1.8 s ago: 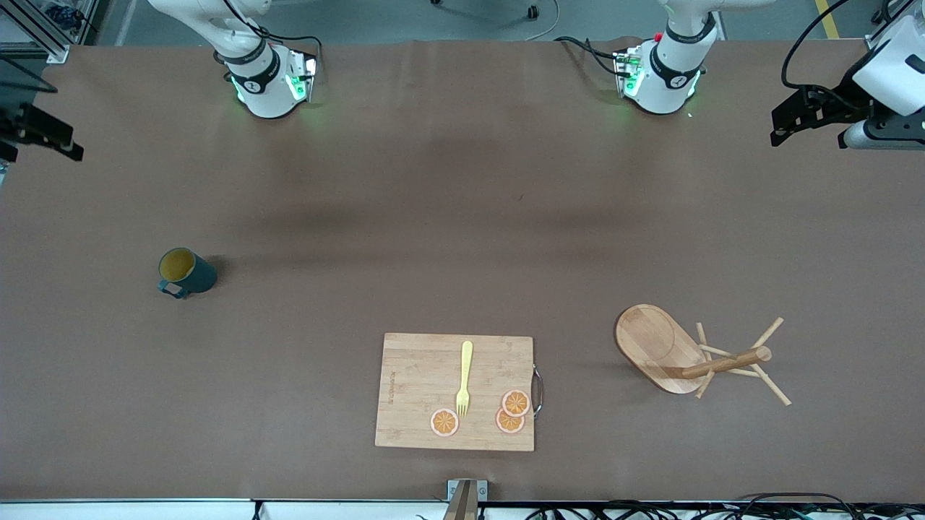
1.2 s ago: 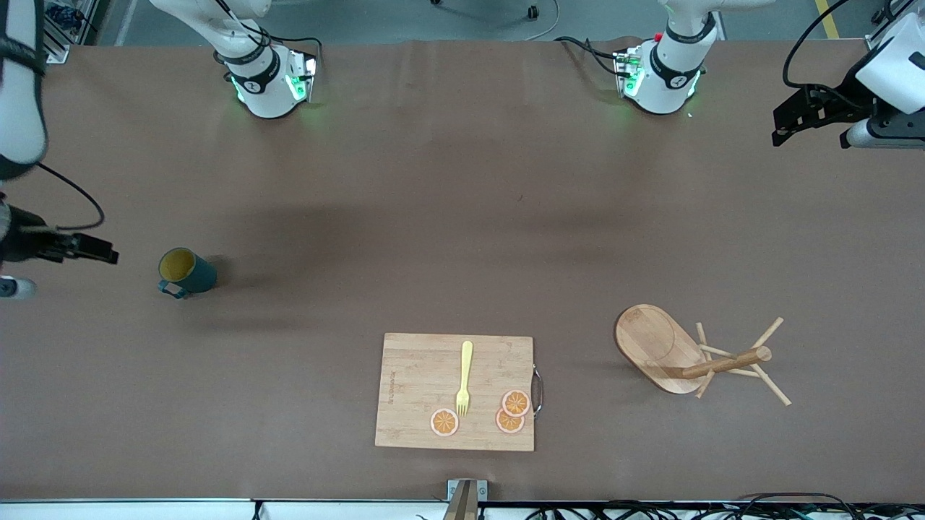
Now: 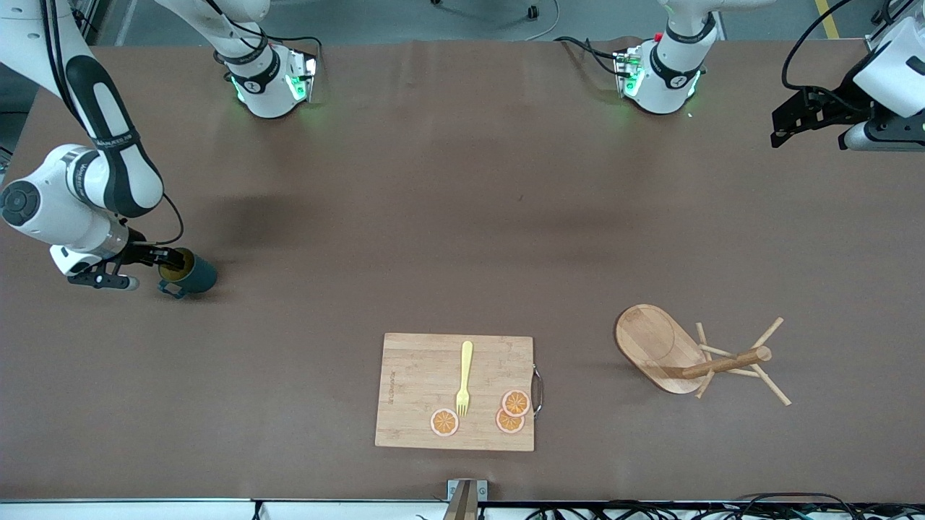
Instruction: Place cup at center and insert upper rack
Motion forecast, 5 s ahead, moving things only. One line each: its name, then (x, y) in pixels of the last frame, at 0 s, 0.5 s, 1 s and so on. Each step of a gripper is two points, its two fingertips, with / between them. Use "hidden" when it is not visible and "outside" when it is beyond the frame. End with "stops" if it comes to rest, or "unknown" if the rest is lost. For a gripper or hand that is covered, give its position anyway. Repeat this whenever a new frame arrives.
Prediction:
dark teal cup: (186, 272) (191, 269) (250, 261) (349, 244) (425, 236) (481, 237) (496, 238) (498, 240) (497, 239) (497, 238) hidden
robot's left gripper: (775, 143)/(838, 144) (773, 145)/(835, 146) (772, 149)/(834, 151) (771, 161)/(831, 162) (737, 183)/(794, 179) (666, 207)/(719, 200) (632, 238)/(680, 228) (587, 251)/(630, 234) (568, 260)/(609, 240) (550, 257)/(588, 233) (536, 259)/(571, 232)
robot's right gripper: (149, 262)/(179, 264) (170, 263)/(172, 263) (214, 256)/(216, 257) (349, 226)/(350, 228) (438, 218)/(439, 219) (491, 221)/(491, 223) (507, 220)/(507, 222) (504, 225)/(503, 227) (507, 215)/(502, 229) (517, 194)/(510, 228) (487, 186)/(494, 222)

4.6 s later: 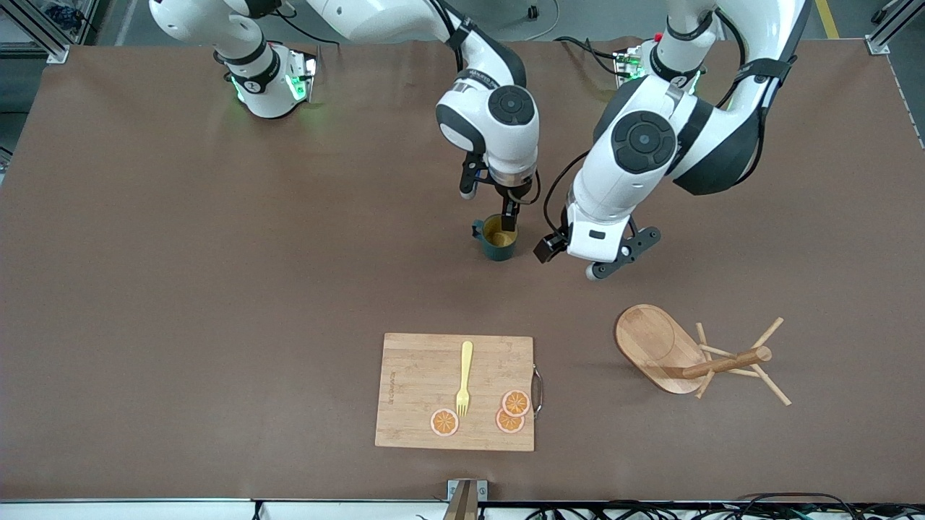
dark teal cup: (497, 238) hidden hidden hidden hidden (497, 238) (497, 238) (497, 238) (516, 243) (542, 249) (623, 264)
robot's left gripper: (546, 256)/(584, 232) (534, 260)/(568, 232) (498, 270)/(526, 239) (462, 257)/(484, 227) (462, 241)/(479, 212) (462, 241)/(478, 215) (468, 243)/(482, 221) (474, 240)/(481, 229) (469, 240)/(474, 234) (492, 248)/(497, 240) (599, 245)/(605, 236)
robot's right gripper: (516, 191)/(510, 226) (470, 186)/(480, 223) (334, 204)/(364, 238) (195, 253)/(239, 270) (59, 263)/(111, 263) (31, 263)/(87, 261) (20, 265)/(77, 262) (42, 236)/(98, 231) (34, 204)/(92, 202) (45, 176)/(104, 173) (29, 152)/(91, 150)

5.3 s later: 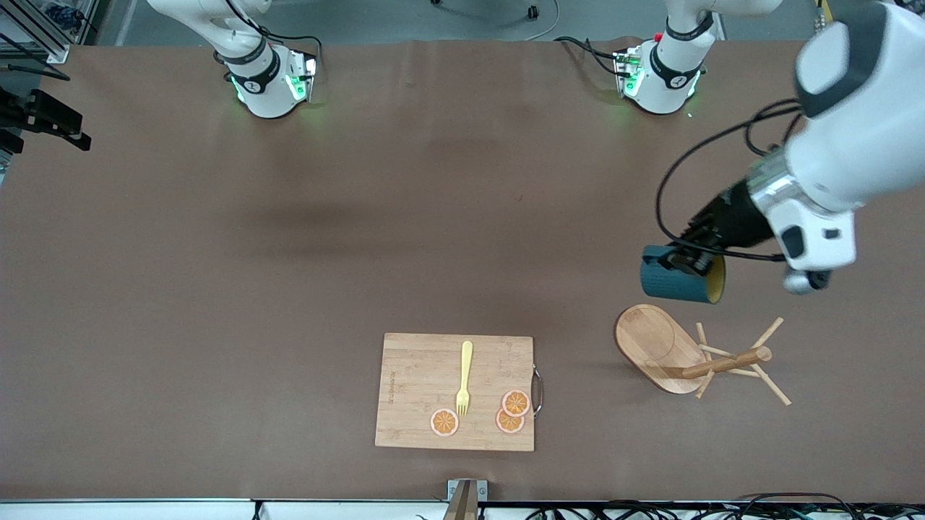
dark teal cup: (682, 274) (688, 314) (681, 337) (675, 353) (683, 357) (690, 352) (697, 347) (699, 347) stops
robot's left gripper: (660, 263)/(665, 253) (686, 306)/(687, 296) (689, 338)/(687, 326) (690, 354)/(686, 343) (698, 363)/(694, 351) (718, 368)/(714, 356) (722, 369)/(718, 356) (743, 386)/(723, 338) (766, 349)/(754, 299) (771, 267)/(804, 238) (787, 192)/(840, 175)

